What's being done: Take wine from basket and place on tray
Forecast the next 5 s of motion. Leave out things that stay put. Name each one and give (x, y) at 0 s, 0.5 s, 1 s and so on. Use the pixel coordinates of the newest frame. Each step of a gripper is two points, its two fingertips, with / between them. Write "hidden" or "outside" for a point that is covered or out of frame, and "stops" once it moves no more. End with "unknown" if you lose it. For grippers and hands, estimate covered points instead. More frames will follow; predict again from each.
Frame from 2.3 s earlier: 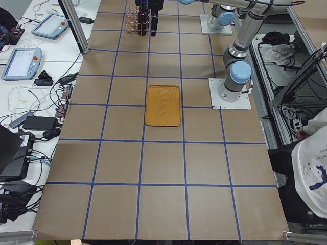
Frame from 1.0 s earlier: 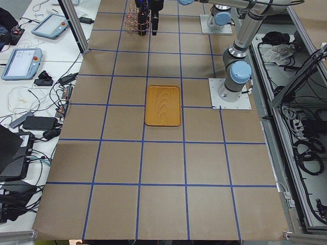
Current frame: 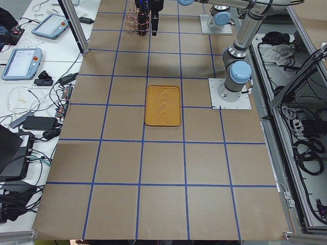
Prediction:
dark wine bottle: (144, 15) (144, 15) (144, 15) (145, 13) (147, 8) (151, 8) (159, 27) (160, 40) (160, 49) stops
robot's right gripper: outside (144, 0)/outside outside outside outside outside (158, 13)/(159, 10) (159, 33)/(160, 30) (160, 38)/(162, 35) (153, 25)/(157, 17) outside

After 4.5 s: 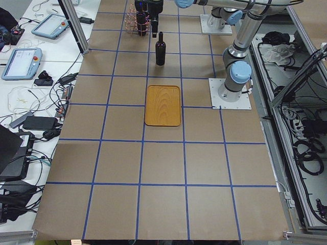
dark wine bottle: (160, 50) (160, 50) (160, 50) (160, 50) (160, 50) (159, 50) (160, 61) (164, 77) (167, 92) stops
robot's left gripper: (154, 37)/(154, 27) (152, 35)/(153, 25) (158, 35)/(159, 26) (161, 42)/(162, 33) (161, 41)/(162, 36) (160, 39)/(160, 36) (157, 49)/(158, 46) (161, 72)/(162, 68) (166, 82)/(167, 78) stops
robot's right gripper: (153, 24)/(156, 16) outside outside outside stops

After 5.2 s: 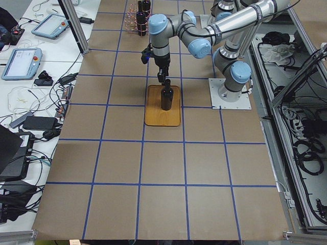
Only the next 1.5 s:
robot's left gripper: (164, 85)/(166, 77) (156, 71)/(159, 62) (148, 44)/(148, 34) (148, 37)/(148, 27)

